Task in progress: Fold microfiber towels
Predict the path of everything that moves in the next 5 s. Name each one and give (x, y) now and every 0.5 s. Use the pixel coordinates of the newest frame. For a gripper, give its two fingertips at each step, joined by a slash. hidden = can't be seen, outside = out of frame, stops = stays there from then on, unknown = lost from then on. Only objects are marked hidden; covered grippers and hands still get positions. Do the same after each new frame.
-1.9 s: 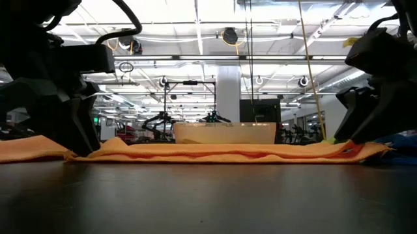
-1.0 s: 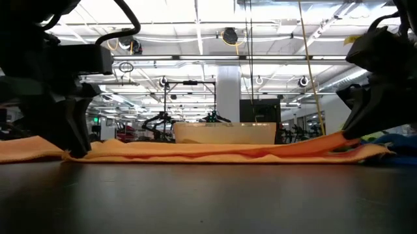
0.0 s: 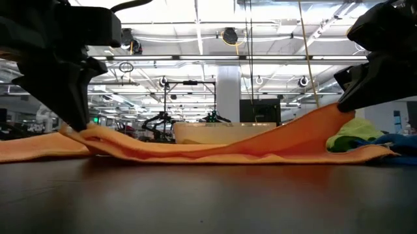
orange microfiber towel: (228, 148) (228, 149) (229, 148) (229, 148) (229, 147) (229, 147) (228, 146) (225, 149) (222, 153) stops
left gripper: (80, 131)/(87, 129) (71, 134)/(81, 132) (68, 133)/(78, 131) (70, 145)/(83, 141) (72, 154)/(86, 148) (73, 152)/(82, 145) (63, 142)/(71, 136) (55, 134)/(68, 130) (53, 129)/(74, 131) (91, 142)/(100, 140) (91, 148)/(100, 147)
right gripper: (340, 111)/(338, 106) (343, 110)/(340, 104) (348, 101)/(345, 95) (348, 101)/(345, 95) (348, 101)/(345, 95) (348, 101)/(345, 95) (350, 102)/(347, 95) (351, 105)/(347, 98) (350, 109)/(347, 103) (311, 129)/(306, 125) (307, 151)/(303, 147)

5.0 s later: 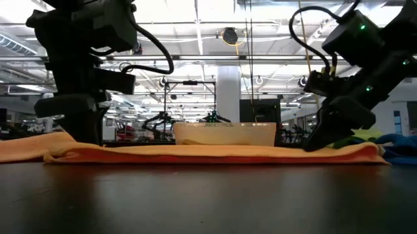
orange microfiber towel: (219, 154) (218, 154) (218, 154) (218, 154) (218, 154) (218, 154) (214, 153) (210, 153) (204, 154) stops
left gripper: (91, 148)/(100, 147) (116, 124)/(123, 122) (140, 99)/(145, 96) (149, 89)/(154, 85) (141, 109)/(145, 104) (123, 107)/(126, 103) (104, 129)/(114, 126) (86, 151)/(101, 148) (90, 126)/(101, 125) (87, 118)/(98, 117) (80, 122)/(94, 119)
right gripper: (307, 151)/(303, 147) (297, 131)/(294, 127) (287, 110)/(284, 107) (284, 73)/(281, 68) (281, 83)/(278, 77) (306, 131)/(294, 133) (309, 141)/(299, 138) (311, 151)/(304, 143) (295, 116)/(291, 111) (278, 93)/(275, 89) (260, 80)/(258, 75)

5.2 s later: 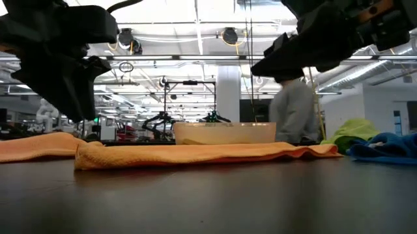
left gripper: (77, 123)/(93, 120) (70, 107)/(91, 102) (69, 104)/(90, 97) (64, 136)/(84, 126) (65, 154)/(84, 143) (79, 118)/(90, 112) (77, 113)/(95, 103) (63, 141)/(98, 120) (67, 161)/(93, 136) (76, 159)/(92, 143) (77, 157)/(86, 147)
right gripper: (253, 74)/(251, 69) (252, 73)/(249, 67) (250, 68)/(247, 63) (248, 68)/(245, 62) (249, 69)/(245, 63) (249, 70)/(246, 64) (248, 69)/(245, 63) (247, 69)/(244, 63) (244, 70)/(241, 64) (208, 97)/(205, 90) (141, 138)/(136, 130)

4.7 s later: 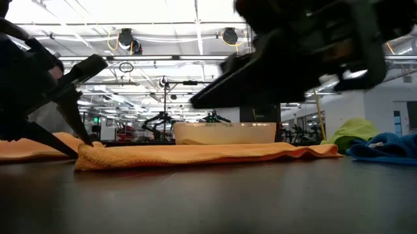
orange microfiber towel: (202, 155) (200, 155) (200, 155) (164, 129) (127, 103) (138, 104) (187, 129) (200, 139) (203, 144) (207, 148) (207, 148)
left gripper: (79, 158)/(92, 146) (75, 156)/(81, 148) (74, 156)/(82, 149) outside outside (59, 35)/(69, 32) (132, 81)/(138, 75) (151, 109)/(155, 104) (157, 122)/(161, 119) (165, 129)/(171, 125) (168, 120)/(177, 115)
right gripper: (194, 108)/(190, 101) (106, 158)/(100, 149) (79, 175)/(75, 165) (64, 91)/(64, 83) (49, 8)/(52, 1) (171, 44)/(167, 34) (218, 91)/(215, 84) (222, 119)/(219, 114) (222, 131)/(219, 126) (224, 138)/(222, 134) (225, 122)/(222, 118)

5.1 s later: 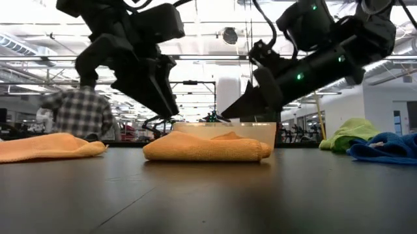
orange microfiber towel: (207, 148) (193, 149) (176, 152) (169, 153) (169, 153) (169, 153) (170, 153) (172, 153) (164, 138) (155, 122) (147, 114)
left gripper: (168, 118)/(178, 113) (143, 155)/(153, 150) (134, 112)/(143, 108) (104, 107)/(113, 104) (63, 128)/(84, 126) (99, 140)/(127, 120) (132, 175)/(166, 137) (154, 172)/(161, 140) (152, 138)/(153, 113) (148, 102)/(147, 81) (145, 87)/(145, 66)
right gripper: (225, 118)/(222, 114) (237, 142)/(234, 136) (228, 112)/(225, 105) (222, 97)/(218, 90) (222, 104)/(218, 97) (220, 103)/(216, 96) (220, 103)/(217, 96) (221, 102)/(217, 95) (219, 97)/(209, 92) (205, 121)/(207, 106) (185, 155)/(208, 128)

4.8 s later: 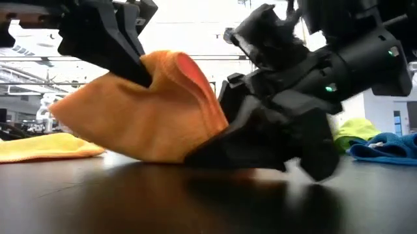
orange microfiber towel: (150, 114) (142, 115) (134, 117) (133, 134) (132, 145) (131, 146) (131, 146) (141, 134) (169, 97) (202, 59) (218, 80)
left gripper: (149, 86)/(147, 65) (139, 88)/(142, 67) (128, 90)/(137, 70) (145, 97)/(158, 84) (138, 122)/(155, 110) (107, 140)/(125, 122) (75, 157)/(95, 134) (69, 133)/(85, 113) (106, 57)/(111, 50) (163, 31)/(167, 25) (182, 66)/(186, 62)
right gripper: (185, 161)/(212, 129) (185, 147)/(203, 126) (185, 132)/(194, 122) (186, 132)/(187, 123) (186, 133)/(183, 125) (187, 135)/(183, 127) (188, 138)/(184, 129) (190, 134)/(190, 125) (197, 108)/(204, 100) (219, 50)/(224, 43) (233, 66)/(237, 59)

